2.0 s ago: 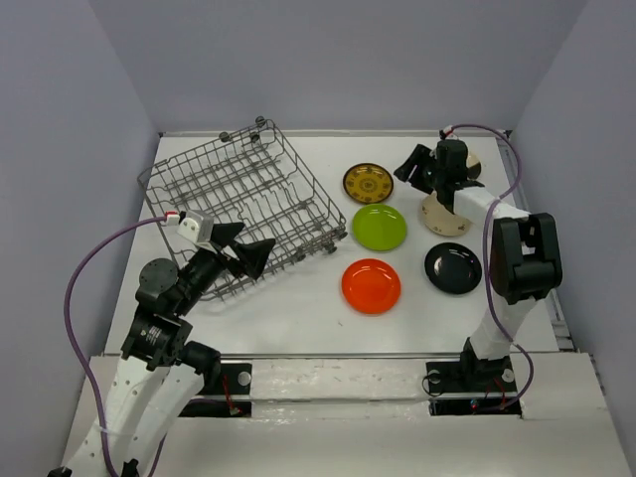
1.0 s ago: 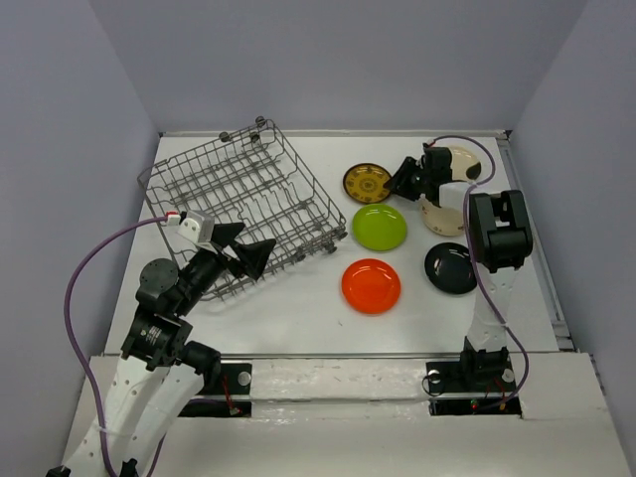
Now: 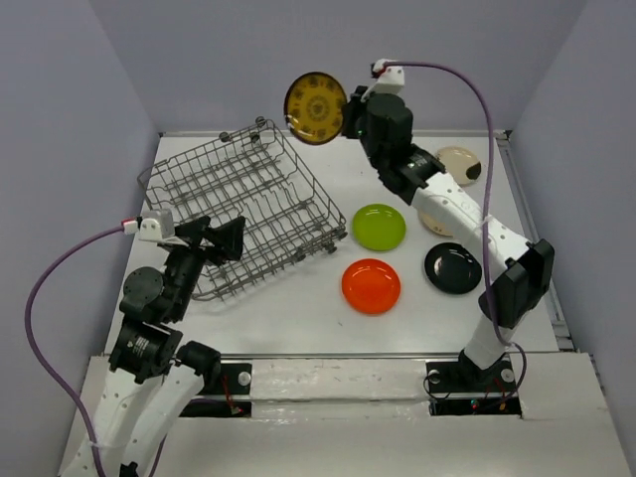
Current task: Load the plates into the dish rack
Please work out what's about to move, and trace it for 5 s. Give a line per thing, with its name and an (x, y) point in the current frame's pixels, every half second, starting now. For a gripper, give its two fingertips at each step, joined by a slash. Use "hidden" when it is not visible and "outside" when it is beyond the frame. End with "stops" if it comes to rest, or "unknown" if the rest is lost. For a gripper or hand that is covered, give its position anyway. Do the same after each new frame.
yellow patterned plate: (315, 108) (244, 172) (219, 187) (236, 203) (254, 183) (251, 192) (243, 199) (240, 192) (222, 193) (191, 198) (199, 203)
robot's left gripper: (210, 216)/(242, 216) (149, 218)/(177, 213) (155, 223)/(183, 213) (192, 204)/(217, 191) (204, 177)/(220, 157) (231, 183)/(242, 165) (235, 189)/(242, 178) (237, 183)/(237, 183) (221, 186)/(222, 186) (195, 191)/(196, 190) (201, 195)/(202, 195)
robot's right gripper: (351, 104)/(351, 104) (269, 163)/(269, 163) (244, 178)/(244, 178) (263, 199)/(263, 199) (277, 183)/(277, 183) (272, 188)/(272, 188) (257, 201)/(257, 201) (254, 204)/(254, 204) (260, 210)/(282, 195) (318, 202)/(346, 192) (329, 211)/(356, 204)

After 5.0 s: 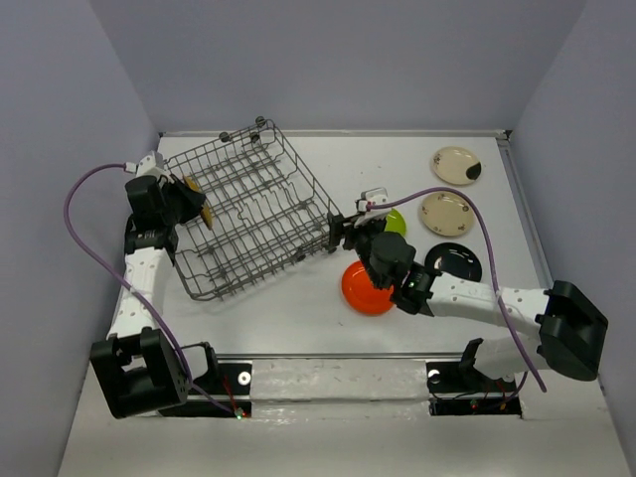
yellow patterned plate: (199, 203) (201, 208) (202, 214) (203, 216) (203, 216) (203, 216) (203, 216) hidden (203, 216) stops
green plate: (379, 227) (379, 227) (379, 227) (379, 227) (379, 227) (379, 227) (377, 226) (390, 202) (388, 191) (366, 209) (355, 214)
robot's left gripper: (201, 195)/(202, 195) (204, 201)/(204, 201) (205, 207)/(205, 206) (204, 210)/(211, 206) (188, 206)/(212, 193) (190, 188)/(214, 179) (227, 186)/(245, 184) (271, 196)/(287, 197) (319, 199)/(335, 201) (334, 195)/(350, 197) (343, 199)/(344, 199)
robot's right gripper: (329, 211)/(356, 204) (333, 212)/(359, 205) (342, 207)/(369, 201) (360, 200)/(384, 196) (378, 205)/(397, 205) (394, 221)/(408, 227) (399, 232)/(407, 237) (412, 215)/(412, 215) (412, 196)/(412, 196) (392, 207)/(392, 207) (380, 216)/(381, 217)

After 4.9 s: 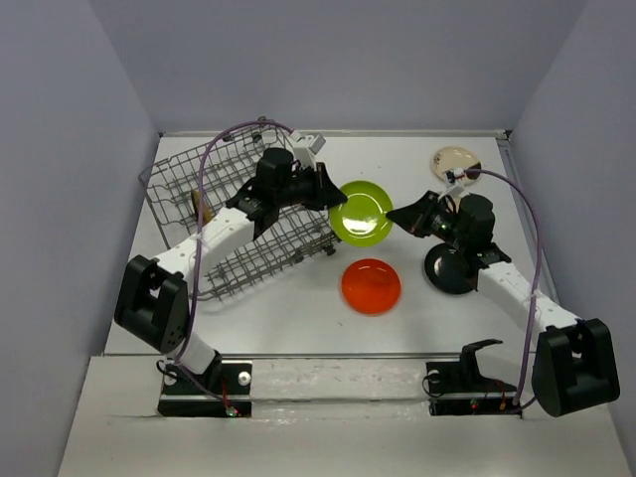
green plate: (361, 213) (334, 221) (283, 193) (242, 180) (234, 191) (227, 194) (222, 199) (219, 208) stops
robot's left gripper: (346, 197)/(346, 197) (322, 204)/(322, 205) (196, 195)/(235, 192) (187, 212)/(226, 207) (189, 209)/(226, 205) (188, 209)/(225, 205) (188, 209)/(225, 205) (188, 209)/(225, 205) (189, 209)/(226, 206) (187, 210)/(224, 207) (192, 211)/(228, 210)
robot's right gripper: (385, 214)/(385, 214) (345, 222)/(346, 222) (291, 194)/(292, 194) (250, 177)/(251, 176) (248, 190)/(249, 189) (236, 192)/(238, 192) (234, 201)/(235, 201) (225, 206)/(234, 203) (228, 223)/(247, 216) (277, 202)/(283, 200) (385, 293)/(407, 299)

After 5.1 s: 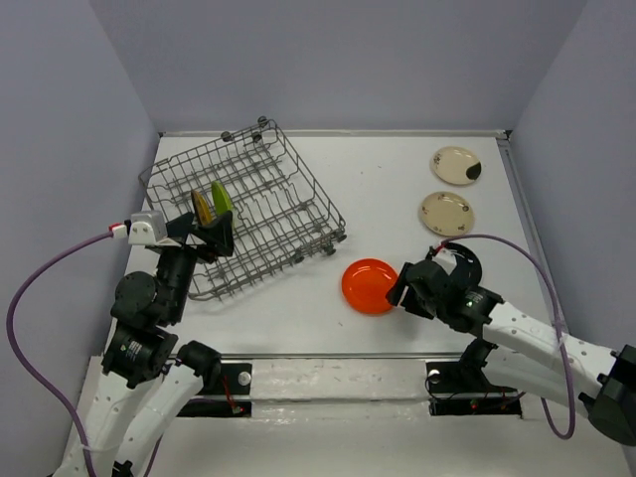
orange plate: (371, 286) (371, 286) (373, 284) (364, 201) (273, 189) (242, 183) (240, 189) hidden (244, 198) stops
robot's right gripper: (388, 295)/(408, 302) (390, 292)/(399, 298) (398, 289)/(398, 289) (394, 203)/(394, 203) (287, 174)/(287, 174) (265, 174)/(265, 174) (263, 180)/(263, 180) (251, 188)/(254, 187) (246, 204)/(255, 200) (253, 201)/(273, 194) (447, 198)/(451, 201)

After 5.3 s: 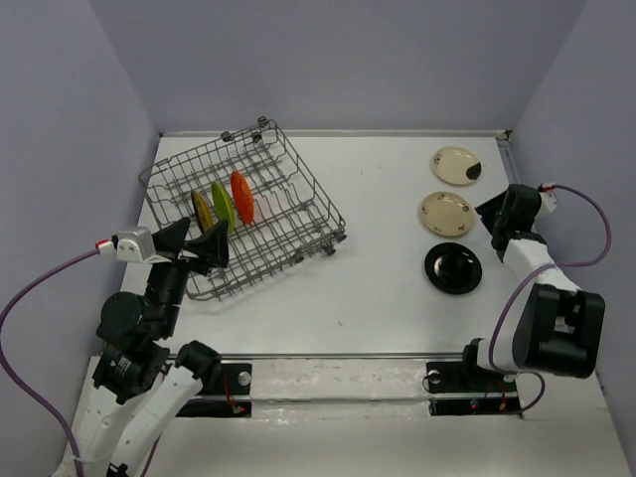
beige floral plate: (446, 214) (445, 212) (445, 207) (389, 173) hidden hidden hidden hidden hidden hidden (259, 188)
robot's right gripper: (479, 205)/(488, 218) (467, 217)/(473, 228) (467, 218)/(467, 218) (417, 178)/(417, 178) (321, 146)/(321, 146) (275, 164)/(275, 164) (272, 174)/(272, 174) (268, 182)/(272, 180) (265, 195)/(273, 190) (314, 170)/(332, 167) (468, 182)/(476, 192)

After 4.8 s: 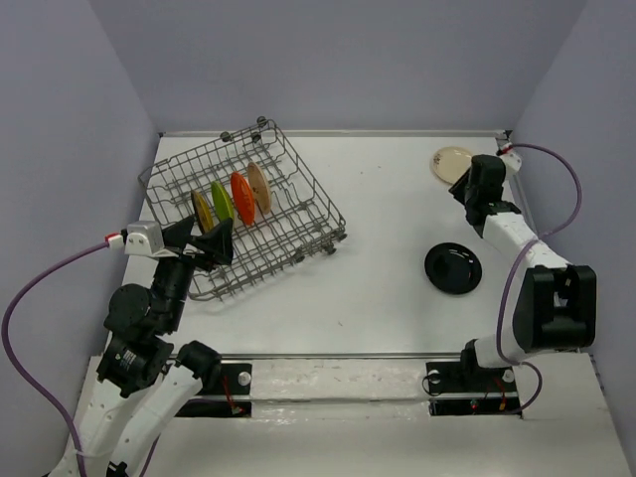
cream plate with dark patch: (456, 166) (456, 166) (456, 166) (431, 149) (384, 116) (313, 141) (256, 187) hidden hidden hidden (297, 210)
robot's right gripper: (454, 183)/(462, 189) (482, 189)/(488, 201) (470, 179)/(474, 189) (466, 181)/(466, 181) (422, 123)/(422, 123) (320, 142)/(320, 142) (283, 167)/(283, 167) (285, 171)/(285, 171) (282, 178)/(284, 177) (285, 198)/(296, 194) (335, 177)/(352, 176)

